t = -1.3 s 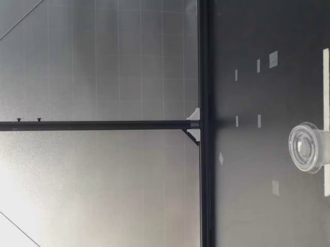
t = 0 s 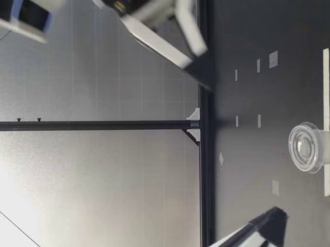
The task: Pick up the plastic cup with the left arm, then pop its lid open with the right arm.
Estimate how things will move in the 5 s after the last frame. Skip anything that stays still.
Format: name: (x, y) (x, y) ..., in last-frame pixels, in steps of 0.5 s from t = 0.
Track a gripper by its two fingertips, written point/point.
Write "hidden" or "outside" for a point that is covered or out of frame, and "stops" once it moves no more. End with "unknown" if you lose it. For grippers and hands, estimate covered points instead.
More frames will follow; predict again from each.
clear plastic cup: (312, 148) (312, 148) (312, 148) (312, 148) (312, 148) (314, 146) (316, 145) (316, 145) (315, 145) (290, 139) (253, 130)
clear plastic lid: (306, 148) (306, 148) (306, 148) (306, 148) (306, 148) (310, 142) (315, 135) (315, 136) (313, 133) (287, 128) (247, 121)
left gripper: (276, 207)/(285, 214) (303, 202)/(325, 212) (317, 181)/(329, 193) (320, 173)/(329, 183) (324, 166)/(329, 172) (320, 157)/(329, 163) (317, 149)/(329, 154) (318, 147)/(329, 150) (317, 149)/(329, 153) (296, 142)/(310, 146) (264, 132)/(275, 134)
right gripper: (212, 91)/(214, 87) (274, 128)/(279, 123) (283, 134)/(287, 129) (287, 137)/(291, 133) (291, 141)/(295, 136) (303, 136)/(307, 131) (315, 131)/(319, 126) (315, 131)/(319, 126) (319, 126)/(323, 121) (275, 99)/(279, 95) (223, 79)/(236, 75)

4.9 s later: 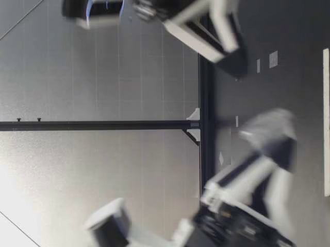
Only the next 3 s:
clear plastic cup: (271, 134) (180, 113) (175, 116) (170, 119) (166, 122) stops
clear plastic lid: (266, 124) (171, 107) (227, 98) (282, 89) (326, 81) stops
left gripper: (280, 136)/(294, 139) (200, 113)/(202, 112) (194, 115)/(197, 114) (189, 117)/(192, 116) (185, 118)/(189, 118) stops
right gripper: (239, 78)/(244, 74) (159, 82)/(205, 82) (107, 65)/(153, 71) (56, 48)/(102, 60) (23, 36)/(66, 52) (64, 46)/(89, 54) (105, 55)/(113, 55)

